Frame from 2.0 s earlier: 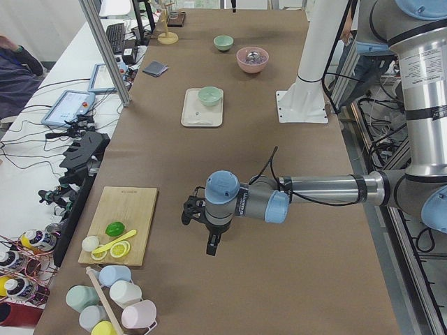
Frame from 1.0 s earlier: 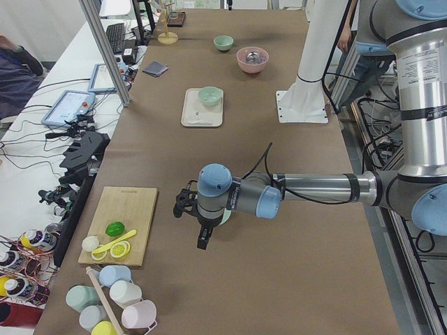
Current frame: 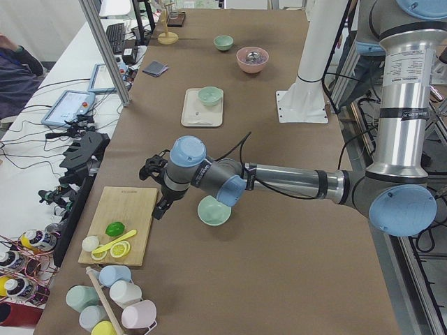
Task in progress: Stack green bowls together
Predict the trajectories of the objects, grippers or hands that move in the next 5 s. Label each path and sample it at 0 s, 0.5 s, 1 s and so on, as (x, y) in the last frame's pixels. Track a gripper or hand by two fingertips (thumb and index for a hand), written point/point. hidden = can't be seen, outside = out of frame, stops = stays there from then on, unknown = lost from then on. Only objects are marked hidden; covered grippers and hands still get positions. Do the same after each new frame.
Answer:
green bowl: (214, 211) (214, 211) (214, 211) hidden hidden hidden hidden hidden hidden hidden (197, 91)
robot's left gripper: (159, 215)/(175, 196) (167, 232)/(179, 212) (186, 239)/(194, 219) (208, 244)/(213, 224) (207, 232)/(210, 217) (210, 228)/(213, 218) (212, 223)/(212, 222) (208, 216)/(208, 215) (197, 182)/(198, 181) (193, 134)/(193, 133) (198, 103)/(198, 102)
robot's right gripper: (218, 7)/(214, 0) (221, 15)/(217, 9) (223, 18)/(219, 12) stops

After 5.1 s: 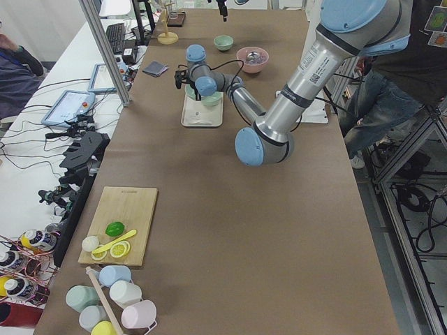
green bowl: (197, 91) (206, 91) (210, 92) stops
robot's left gripper: (200, 99)/(200, 98) (209, 96)/(209, 96) (211, 101)/(211, 101) (211, 102)/(211, 101) (211, 103)/(211, 102) (211, 103)/(211, 102) (211, 103)/(211, 102) (211, 103)/(211, 102) (212, 100)/(211, 89) (207, 107)/(208, 93) (189, 142)/(197, 129)

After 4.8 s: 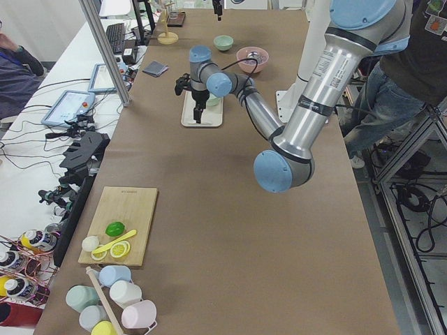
green bowl: (223, 43) (223, 43) (223, 43) (223, 43) (223, 43) (219, 42) (215, 41) (211, 39) (211, 51) (210, 63) (210, 76)
robot's left gripper: (196, 129)/(202, 116) (178, 162)/(189, 148) (175, 171)/(187, 157) (175, 173)/(187, 158) (175, 173)/(187, 159) (175, 173)/(187, 159) (175, 175)/(187, 160) (168, 199)/(182, 181) (171, 253)/(186, 228) (184, 269)/(197, 242) (188, 272)/(200, 245)
robot's right gripper: (218, 21)/(215, 15) (220, 26)/(218, 20) (219, 37)/(218, 32) (220, 40)/(220, 36) (222, 39)/(221, 37) (222, 38)/(222, 37) (220, 36)/(220, 36) (209, 33)/(209, 33) (203, 38)/(203, 37) (207, 53)/(208, 53) (214, 70)/(214, 69)

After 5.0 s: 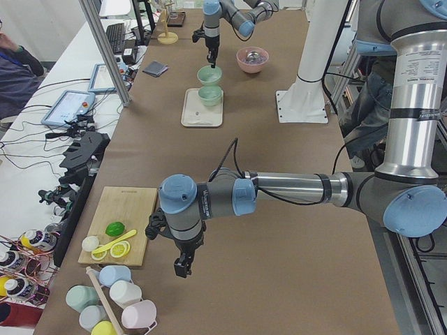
green bowl: (210, 75) (209, 81) (209, 86) (209, 89) stops
robot's left gripper: (188, 272)/(200, 245) (191, 274)/(202, 247) (193, 275)/(204, 248) (192, 274)/(203, 247) (192, 273)/(203, 246) (194, 274)/(205, 247) (195, 274)/(206, 247) (195, 274)/(206, 247) (196, 267)/(204, 239) (194, 251)/(201, 224) (192, 246)/(200, 220)
robot's right gripper: (214, 69)/(214, 69) (213, 78)/(213, 78) (213, 81)/(213, 80) (213, 82)/(213, 81) (214, 83)/(214, 83) (214, 84)/(214, 84) (214, 85)/(214, 84) (212, 87)/(213, 84) (204, 80)/(208, 73) (197, 59)/(199, 51) (199, 32)/(199, 25)

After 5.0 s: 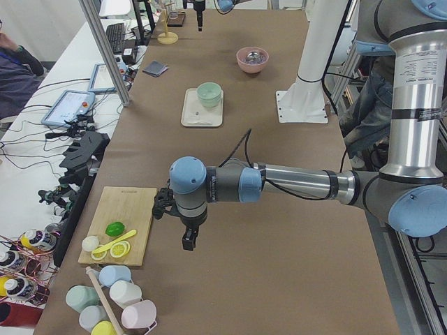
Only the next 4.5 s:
hand on the left: (1, 40)/(0, 34) (1, 40)/(0, 34) (1, 40)/(0, 34) (1, 41)/(0, 35) (1, 42)/(0, 37) (1, 42)/(0, 38) (1, 43)/(1, 39) (3, 46)/(2, 42) (12, 50)/(13, 49) (31, 55)/(40, 59)
robot's left gripper: (192, 246)/(200, 220) (193, 246)/(200, 220) (195, 250)/(202, 224) (196, 251)/(203, 225) (195, 251)/(203, 225) (200, 254)/(207, 228) (202, 255)/(208, 229) (203, 259)/(209, 233) (213, 267)/(218, 240) (219, 272)/(223, 245)
robot's right gripper: (199, 34)/(198, 26) (216, 13)/(214, 6) (232, 9)/(231, 2) (233, 9)/(233, 2) (233, 9)/(232, 2) (232, 9)/(231, 2) (232, 9)/(231, 1) (233, 10)/(232, 4) stops

